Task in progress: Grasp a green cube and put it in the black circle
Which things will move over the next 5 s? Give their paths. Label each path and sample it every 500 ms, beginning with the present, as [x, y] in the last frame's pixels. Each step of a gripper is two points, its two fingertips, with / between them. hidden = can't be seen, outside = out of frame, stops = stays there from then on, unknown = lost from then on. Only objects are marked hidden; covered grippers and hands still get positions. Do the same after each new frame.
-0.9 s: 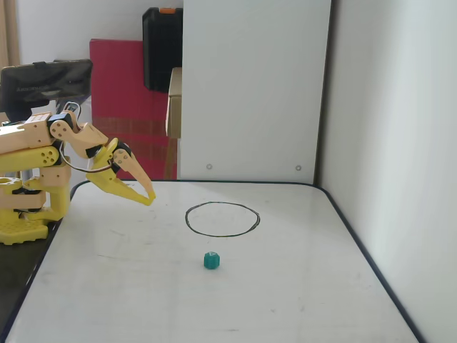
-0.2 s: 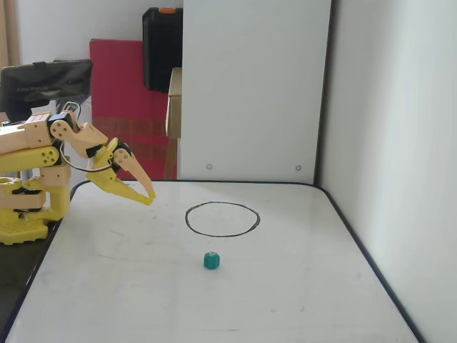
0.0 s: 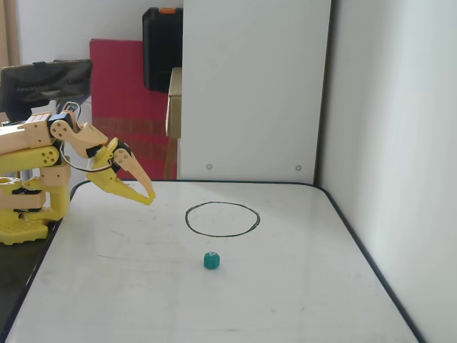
small green cube: [211, 261] [211, 261] [211, 261] [211, 261] [211, 261] [211, 261] [211, 261] [209, 260] [207, 260] [232, 200] [217, 182]
gripper: [151, 206]/[151, 206] [149, 202]/[149, 201] [179, 160]/[184, 156] [206, 213]/[219, 206] [203, 244]/[217, 239] [206, 261]/[218, 255] [209, 265]/[221, 259] [208, 268]/[219, 263] [206, 270]/[211, 268] [231, 217]/[236, 215] [215, 185]/[220, 183]

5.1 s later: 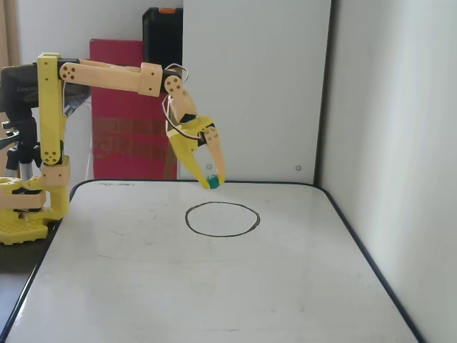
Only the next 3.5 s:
small green cube: [212, 182] [221, 201] [222, 206] [222, 209] stops
gripper: [214, 189]/[218, 187] [221, 214]/[225, 212] [221, 215]/[225, 214] [219, 216]/[226, 214] [208, 168]/[212, 166] [159, 155]/[159, 155] [148, 201]/[148, 200] [148, 211]/[148, 211]

